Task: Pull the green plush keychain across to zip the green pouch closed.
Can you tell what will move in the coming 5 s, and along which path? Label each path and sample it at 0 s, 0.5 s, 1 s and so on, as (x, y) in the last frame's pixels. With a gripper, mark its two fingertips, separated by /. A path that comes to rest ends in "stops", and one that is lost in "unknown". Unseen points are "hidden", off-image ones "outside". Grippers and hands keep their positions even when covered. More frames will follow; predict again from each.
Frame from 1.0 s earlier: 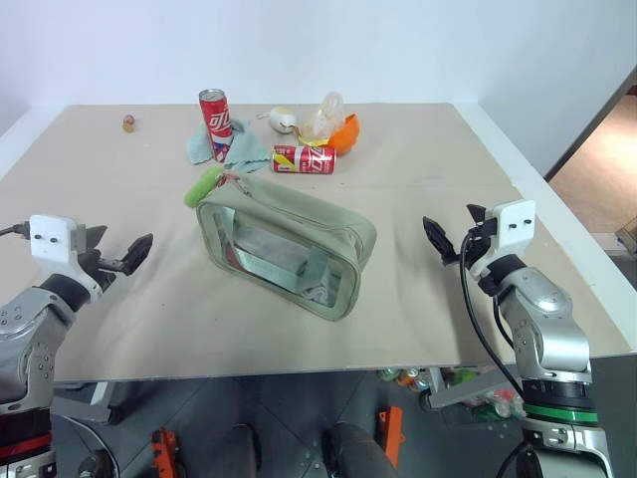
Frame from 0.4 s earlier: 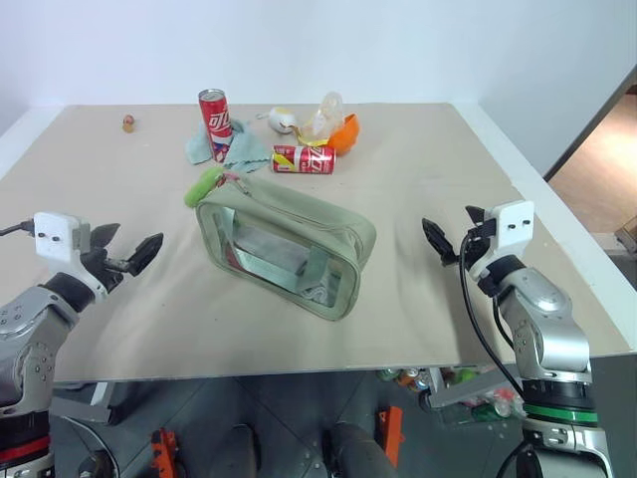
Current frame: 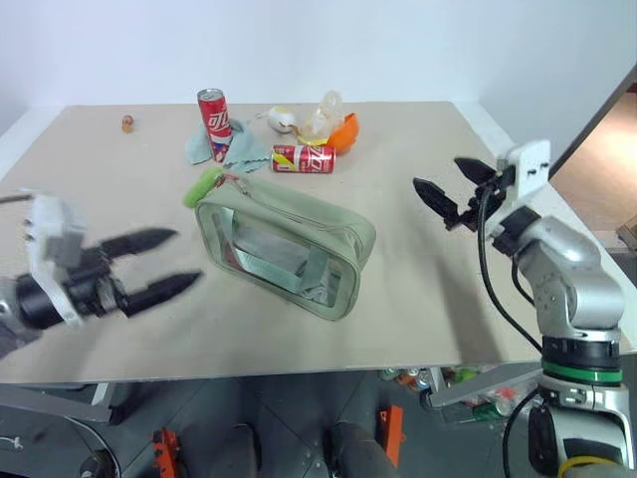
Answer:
green pouch with clear window: (286, 246) (286, 246) (286, 242) (294, 229) (303, 230) (300, 229) (300, 231) (304, 234) (299, 238) (291, 244) (291, 247)
green plush ring keychain: (204, 186) (204, 186) (211, 178) (210, 183) (219, 184) (217, 184) (215, 184) (217, 192) (209, 202) (197, 207) (203, 211)
left gripper: (178, 232)/(203, 273) (271, 273)/(281, 327) (268, 276)/(278, 329) (275, 279)/(285, 333) (278, 282)/(289, 337) (287, 253)/(298, 306) (282, 236)/(298, 285) (258, 210)/(282, 251) (218, 194)/(250, 227) (188, 197)/(220, 218) (205, 211)/(213, 220)
right gripper: (454, 158)/(413, 178) (366, 219)/(354, 255) (358, 239)/(353, 243) (372, 204)/(369, 211) (394, 155)/(385, 188) (384, 191)/(363, 228) (363, 226)/(356, 236) (370, 235)/(365, 240) (367, 234)/(362, 239) (359, 234)/(354, 239) (364, 242)/(359, 247)

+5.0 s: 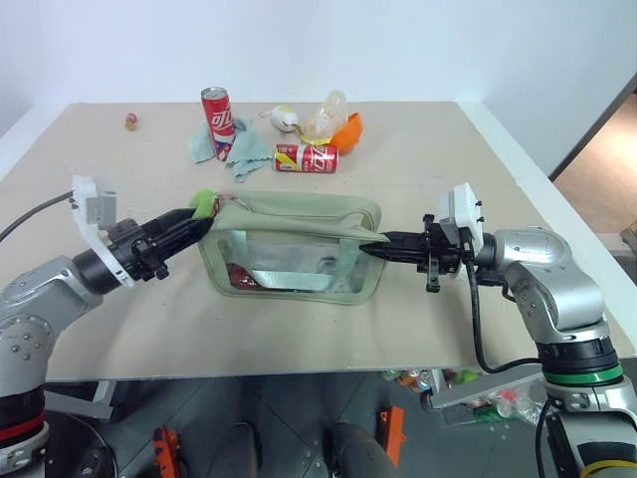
green pouch with clear window: (291, 247) (293, 247) (297, 249) (297, 250) (297, 250) (297, 250) (300, 250) (308, 252) (313, 252) (316, 251) (325, 241)
green plush ring keychain: (203, 211) (220, 192) (266, 170) (296, 203) (290, 201) (286, 199) (290, 195) (298, 196) (304, 196) (314, 181) (339, 154)
left gripper: (205, 211)/(213, 220) (218, 194)/(221, 199) (264, 172)/(268, 185) (290, 208)/(297, 237) (240, 216)/(257, 240) (205, 220)/(230, 239) (227, 230)/(231, 235) (235, 231)/(239, 236) (241, 230)/(245, 235) (243, 225)/(247, 230) (250, 215)/(254, 220)
right gripper: (364, 242)/(359, 247) (367, 243)/(362, 248) (371, 245)/(366, 250) (372, 244)/(367, 249) (370, 243)/(365, 248) (369, 242)/(364, 247) (377, 237)/(366, 257) (337, 130)/(324, 175) (306, 174)/(296, 194) (317, 164)/(311, 175) (348, 149)/(343, 154)

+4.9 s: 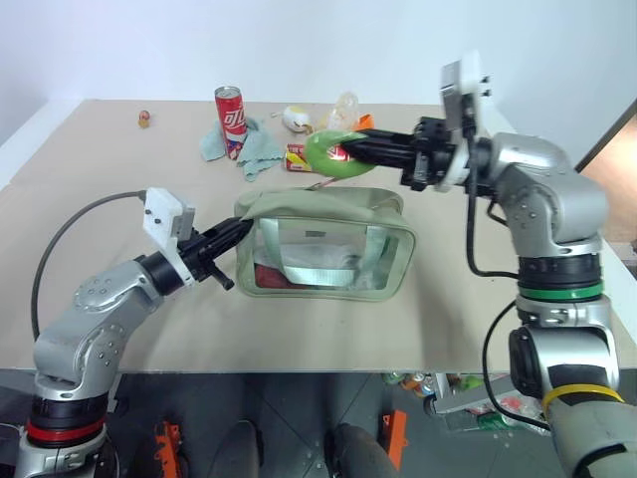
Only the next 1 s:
green pouch with clear window: (325, 244) (324, 232) (323, 219)
left gripper: (250, 217)/(254, 222) (251, 209)/(255, 213) (252, 200)/(256, 204)
right gripper: (344, 139)/(339, 145) (364, 186)/(359, 191) (383, 232)/(378, 236)

